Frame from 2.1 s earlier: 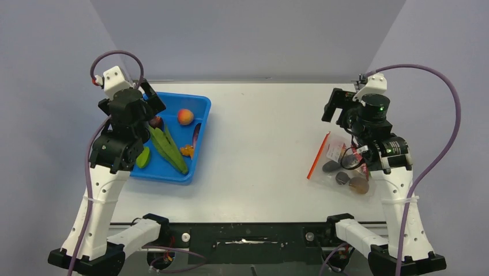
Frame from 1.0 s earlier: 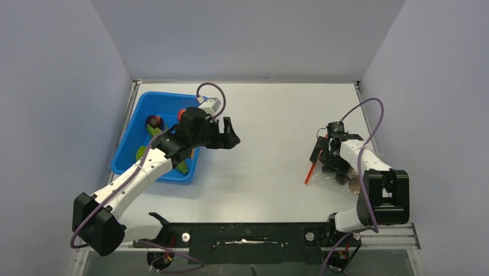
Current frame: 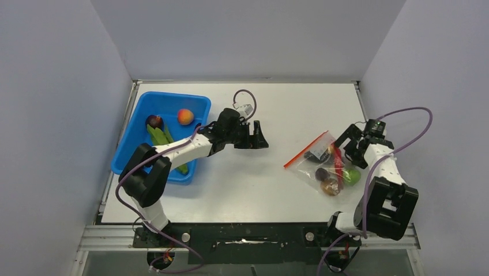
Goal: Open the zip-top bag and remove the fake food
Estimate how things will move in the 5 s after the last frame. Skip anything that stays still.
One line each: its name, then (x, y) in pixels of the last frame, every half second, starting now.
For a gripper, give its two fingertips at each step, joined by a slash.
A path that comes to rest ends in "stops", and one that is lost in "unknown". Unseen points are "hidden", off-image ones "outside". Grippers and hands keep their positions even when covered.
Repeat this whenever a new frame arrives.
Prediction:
clear zip-top bag of fake food: (327, 167) (319, 168) (311, 169) (311, 171) (310, 172) (311, 174) (311, 173) (309, 172) (307, 171) (308, 170) (293, 159)
robot's left gripper: (253, 145)/(268, 145) (262, 153)/(274, 151) (273, 163)/(281, 162) (279, 165)/(284, 165) (272, 166)/(278, 166) (272, 161)/(278, 161) (268, 160)/(274, 160) (273, 157)/(280, 155) (279, 159)/(285, 157) (282, 164)/(284, 163) (280, 159)/(281, 159)
robot's right gripper: (335, 146)/(353, 161) (311, 152)/(326, 166) (309, 144)/(325, 155) (308, 133)/(326, 142) (301, 142)/(308, 145) (291, 147)/(304, 150) (293, 149)/(297, 150) (293, 146)/(294, 146) (290, 143)/(291, 143) (292, 142)/(293, 142) (297, 135)/(307, 139)

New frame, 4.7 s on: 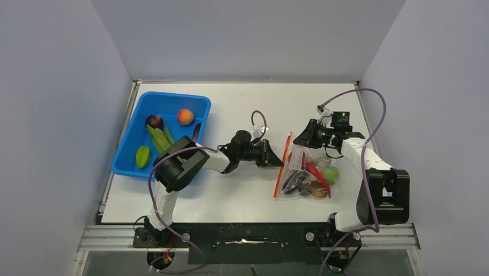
clear zip-top bag of fake food: (308, 171) (281, 150) (262, 148) (249, 164) (238, 164) (238, 171) (239, 176) stops
robot's left gripper: (283, 164)/(284, 164) (278, 143)/(278, 143) (261, 138)/(262, 138) (246, 159)/(246, 160) (238, 156)/(239, 157) (239, 159)/(239, 160) stops
robot's right gripper: (294, 141)/(296, 142) (309, 123)/(323, 125) (304, 126)/(317, 118) (279, 150)/(284, 133) (270, 161)/(271, 139) (267, 160)/(268, 138) (266, 164)/(264, 143) (265, 159)/(264, 152) (266, 158)/(265, 155) stops

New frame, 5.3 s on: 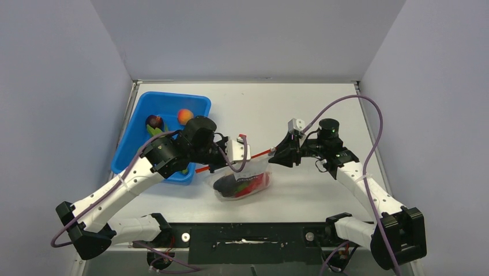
robot's left gripper: (236, 161)/(236, 162) (237, 161)/(237, 162) (237, 161)/(237, 163) (242, 147)/(245, 161) (268, 144)/(271, 156) (274, 146)/(276, 153) (275, 150)/(276, 152) (273, 150)/(274, 152) (268, 151)/(269, 154) stops

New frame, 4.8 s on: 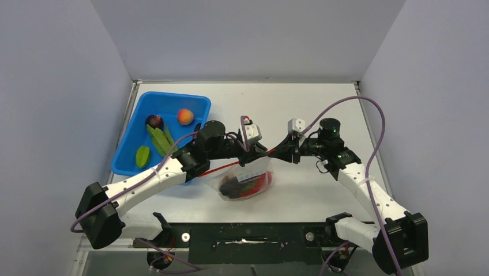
clear zip-top bag of fake food: (242, 178) (242, 177) (246, 172) (256, 163) (256, 160) (255, 160) (254, 160) (255, 162) (257, 161) (263, 152) (274, 139)
robot's left gripper: (267, 151)/(268, 153) (267, 150)/(268, 154) (266, 148)/(267, 150) (247, 142)/(248, 144) (239, 143)/(240, 145) (239, 143)/(239, 145) (239, 144)/(240, 145) (239, 145)/(240, 146) (235, 147)/(236, 149) (225, 137)/(235, 152) (221, 132)/(237, 135)
robot's right gripper: (268, 154)/(268, 152) (267, 153)/(267, 151) (269, 150)/(269, 148) (288, 140)/(288, 139) (276, 149)/(282, 130) (260, 152)/(264, 130) (253, 148)/(255, 125) (254, 144)/(254, 140) (261, 139)/(261, 137) (273, 133)/(274, 132) (284, 124)/(285, 122)

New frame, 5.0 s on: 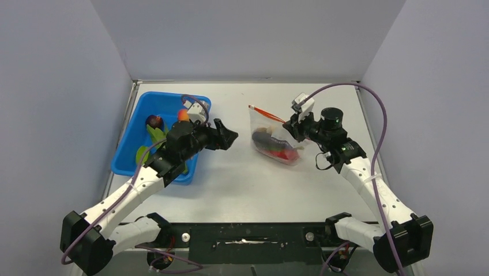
robot's left gripper: (222, 131)/(237, 134) (238, 134)/(246, 128) (243, 136)/(250, 128) (249, 138)/(254, 132) (251, 137)/(257, 130) (250, 135)/(255, 128) (252, 135)/(256, 129) (252, 136)/(257, 130) (256, 133)/(257, 130) stops
robot's right gripper: (283, 124)/(285, 123) (266, 139)/(267, 138) stops

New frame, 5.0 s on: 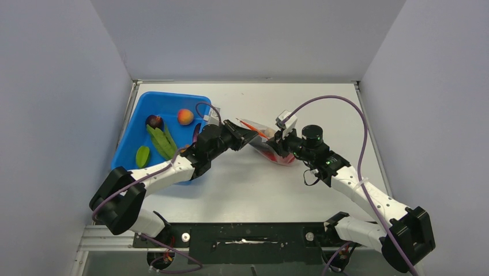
robot's left gripper: (256, 132)/(257, 132) (256, 132)/(257, 132) (256, 133)/(257, 132) (256, 134)/(257, 133) (256, 136)/(257, 136) (257, 137)/(257, 136) (261, 140)/(262, 139) (260, 141)/(261, 140) (258, 141)/(261, 140) (265, 141)/(274, 135) (263, 142)/(272, 135)
robot's right gripper: (267, 141)/(268, 140) (265, 143)/(270, 138) (277, 128)/(285, 121) (262, 146)/(269, 138) (263, 140)/(271, 133) (265, 138)/(274, 131) (266, 136)/(277, 129) (272, 139)/(276, 136) (284, 129)/(285, 128) (278, 125)/(280, 124) (276, 124)/(278, 123)

